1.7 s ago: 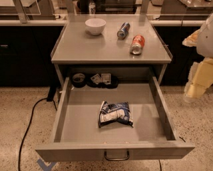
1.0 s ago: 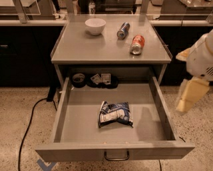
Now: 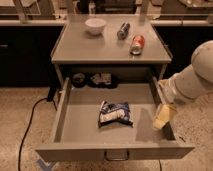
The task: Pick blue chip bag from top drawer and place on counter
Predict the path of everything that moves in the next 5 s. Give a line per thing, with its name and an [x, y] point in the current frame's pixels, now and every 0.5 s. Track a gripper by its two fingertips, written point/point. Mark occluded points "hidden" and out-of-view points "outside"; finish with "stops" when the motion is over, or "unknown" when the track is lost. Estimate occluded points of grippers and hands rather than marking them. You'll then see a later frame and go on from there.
robot gripper: [155, 129]/[159, 82] [144, 130]/[147, 86] [132, 135]/[135, 92] [123, 138]/[126, 96] [117, 132]/[121, 91] [114, 131]/[117, 92] [114, 131]/[117, 92] [114, 131]/[117, 93] [114, 131]/[116, 97] [113, 131]/[115, 100] [112, 126]/[113, 109]

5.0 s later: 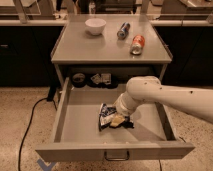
blue chip bag: [115, 117] [110, 112] [99, 99] [88, 83] [82, 72] [76, 61] [80, 46] [88, 32] [90, 30] [94, 35] [96, 37]
robot gripper: [112, 126]/[113, 109] [111, 116]/[111, 106] [102, 101]/[101, 94] [91, 86]/[90, 79] [85, 74]/[85, 67] [80, 63]/[79, 55] [83, 48]/[82, 41] [90, 35]/[89, 29] [92, 32]/[91, 26] [96, 38]/[95, 32] [97, 40]/[96, 34]

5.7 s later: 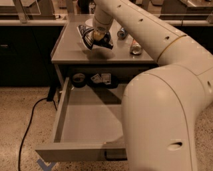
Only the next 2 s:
blue chip bag: [95, 37] [96, 40] [98, 44] stops
robot gripper: [97, 40]/[96, 35] [96, 43]/[96, 38] [98, 48]/[98, 43] stops

